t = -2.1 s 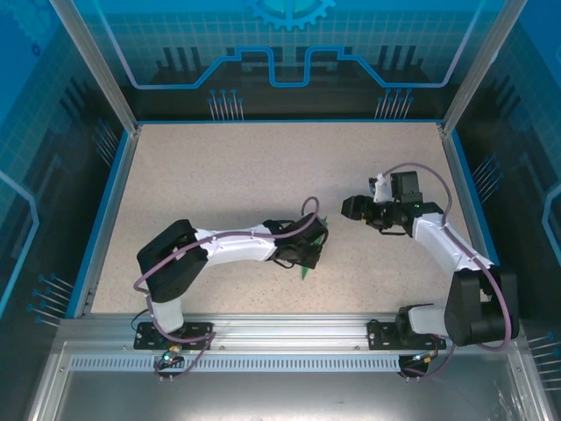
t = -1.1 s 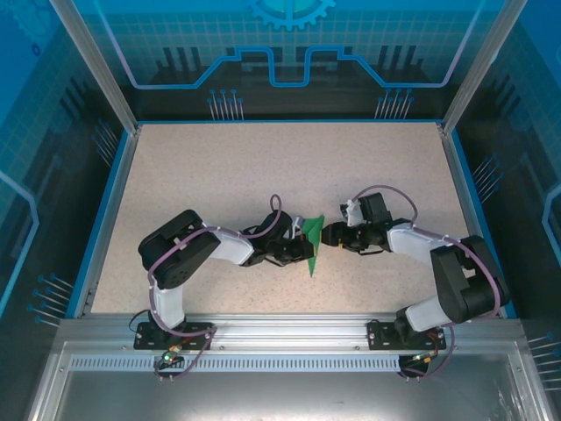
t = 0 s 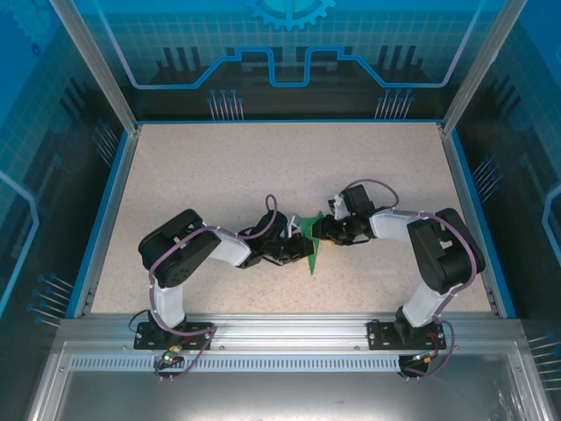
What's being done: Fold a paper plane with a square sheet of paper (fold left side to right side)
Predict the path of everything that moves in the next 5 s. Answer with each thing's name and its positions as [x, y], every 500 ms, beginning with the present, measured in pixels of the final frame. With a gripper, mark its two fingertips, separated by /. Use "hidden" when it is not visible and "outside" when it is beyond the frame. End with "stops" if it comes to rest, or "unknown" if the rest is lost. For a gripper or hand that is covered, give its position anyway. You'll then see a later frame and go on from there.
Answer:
robot's left gripper: [312, 252]/[315, 251] [297, 239]/[303, 236] [304, 238]/[308, 235] stops
robot's right gripper: [312, 235]/[321, 238] [312, 235]/[321, 238] [312, 235]/[321, 238] [311, 229]/[325, 234] [304, 217]/[325, 226] [300, 215]/[320, 224] [300, 215]/[320, 225] [307, 211]/[320, 215] [310, 227]/[313, 228] [312, 230]/[315, 231] [313, 232]/[315, 233]

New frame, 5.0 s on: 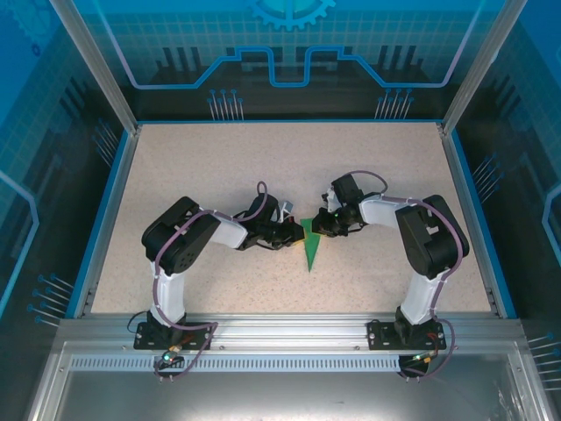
robot's left gripper: [305, 238]/[306, 238] [302, 230]/[304, 229] [317, 248]/[319, 247] [314, 256]/[316, 254] stops
robot's right gripper: [313, 232]/[315, 233] [313, 232]/[315, 233] [312, 232]/[314, 233] [312, 232]/[314, 233] [312, 232]/[314, 232] [314, 235]/[315, 235] [312, 242]/[313, 242] [313, 240]/[313, 240] [315, 231]/[316, 232] [319, 222]/[320, 222] [329, 205]/[330, 205]

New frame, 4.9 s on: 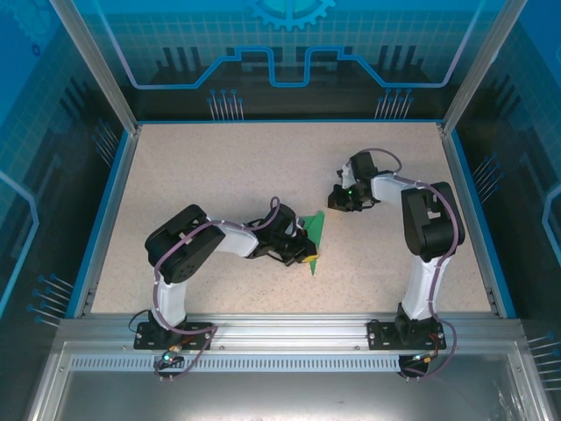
robot's left gripper: [317, 257]/[317, 257] [317, 257]/[317, 257] [315, 261]/[317, 260] [318, 264]/[320, 263] [316, 269]/[319, 268] [316, 270]/[318, 269] [315, 272]/[317, 270] [312, 279]/[314, 279] [315, 269]/[317, 268] stops
robot's right gripper: [329, 206]/[329, 206] [316, 227]/[316, 227] [312, 240]/[313, 240] [312, 240]/[313, 240] [312, 240]/[313, 240] [313, 240]/[313, 241] [313, 240]/[313, 241] [313, 240]/[313, 241] [313, 240]/[313, 241] [312, 240]/[313, 241] [317, 229]/[318, 229]

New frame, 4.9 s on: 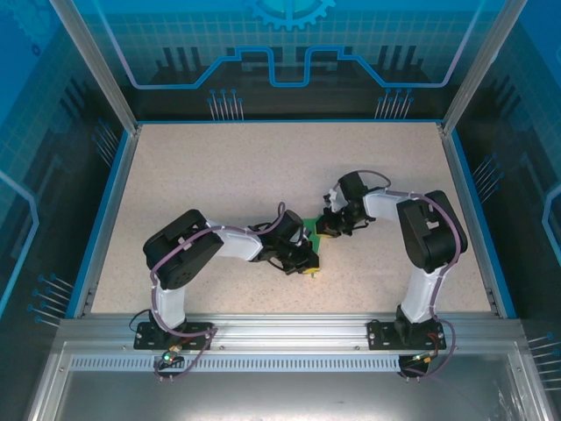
robot's left gripper: [318, 270]/[318, 270] [318, 270]/[318, 269] [313, 261]/[324, 257] [277, 228]/[294, 225] [266, 230]/[285, 227] [252, 224]/[274, 221] [249, 225]/[272, 222] [247, 226]/[272, 221] [241, 225]/[267, 220] stops
robot's right gripper: [316, 234]/[316, 234] [321, 214]/[321, 214] [330, 194]/[340, 196] [316, 228]/[337, 228] [318, 245]/[320, 245] [306, 237]/[306, 237] [314, 249]/[320, 250] [307, 245]/[322, 242] [294, 260]/[311, 252] [301, 259]/[313, 252] [309, 255]/[311, 254]

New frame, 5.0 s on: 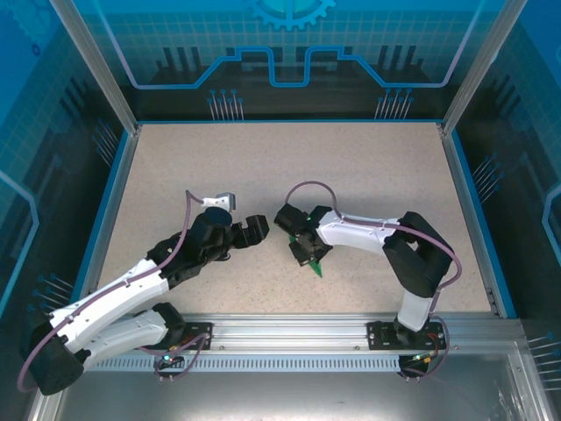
green paper plane: [304, 246] [316, 229] [314, 231] [320, 187] [320, 181] stops
robot's left gripper: [237, 227]/[264, 222] [237, 227]/[263, 222] [236, 227]/[263, 222] [237, 227]/[265, 223] [240, 229]/[268, 227] [242, 228]/[271, 227] [243, 222]/[272, 220] [212, 201]/[241, 195] [182, 198]/[216, 197] [181, 204]/[211, 204] [182, 196]/[211, 195]
robot's right gripper: [309, 255]/[311, 254] [318, 238]/[320, 238] [317, 242]/[319, 242] [322, 199]/[323, 199] [321, 189]/[321, 189] [319, 193]/[323, 193] [319, 192]/[327, 191] [337, 191]/[361, 188] [380, 202]/[413, 205] [371, 203]/[401, 202] [364, 200]/[393, 196]

